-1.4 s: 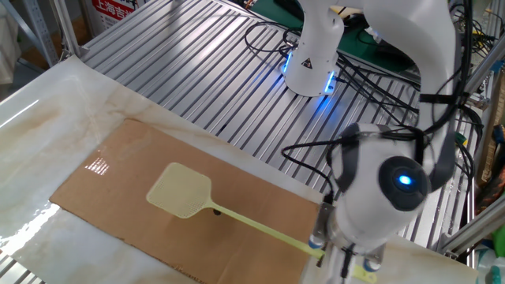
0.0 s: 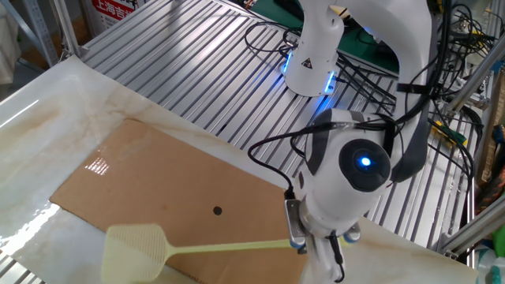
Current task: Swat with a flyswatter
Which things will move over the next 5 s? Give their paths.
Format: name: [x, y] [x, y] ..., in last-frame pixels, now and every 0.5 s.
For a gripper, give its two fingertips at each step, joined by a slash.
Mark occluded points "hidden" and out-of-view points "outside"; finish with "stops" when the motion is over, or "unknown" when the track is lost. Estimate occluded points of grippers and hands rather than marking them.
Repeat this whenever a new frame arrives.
yellow-green flyswatter: [216, 248] [212, 258] [212, 263] [217, 266] [226, 270] [229, 272] [228, 274] [226, 275] [226, 275] [226, 275] [219, 263]
gripper: [298, 242]/[300, 249] [292, 237]/[294, 243] [289, 234]/[292, 240] [286, 230]/[290, 235] [286, 228]/[290, 234] [284, 228]/[289, 234] [278, 229]/[283, 234] [278, 229]/[283, 234] [278, 229]/[283, 234] [278, 229]/[283, 234] [270, 216]/[274, 221]

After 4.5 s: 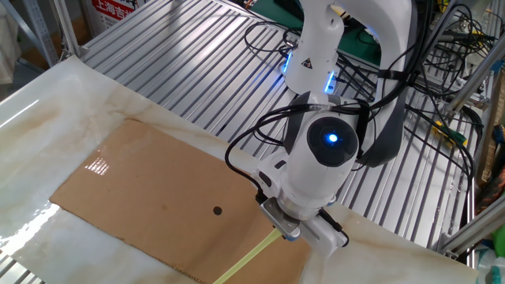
yellow-green flyswatter: [226, 275] [219, 263] [208, 252] [194, 240] [187, 233] [188, 231] [188, 231] [178, 235] [171, 239] stops
gripper: [278, 229]/[283, 234] [276, 225]/[280, 230] [258, 203]/[263, 208] [247, 179]/[252, 184] [249, 172]/[254, 176] [249, 169]/[254, 173] [249, 169]/[254, 173] [249, 169]/[254, 173] [249, 169]/[254, 173] [245, 166]/[258, 176] [240, 159]/[269, 182]

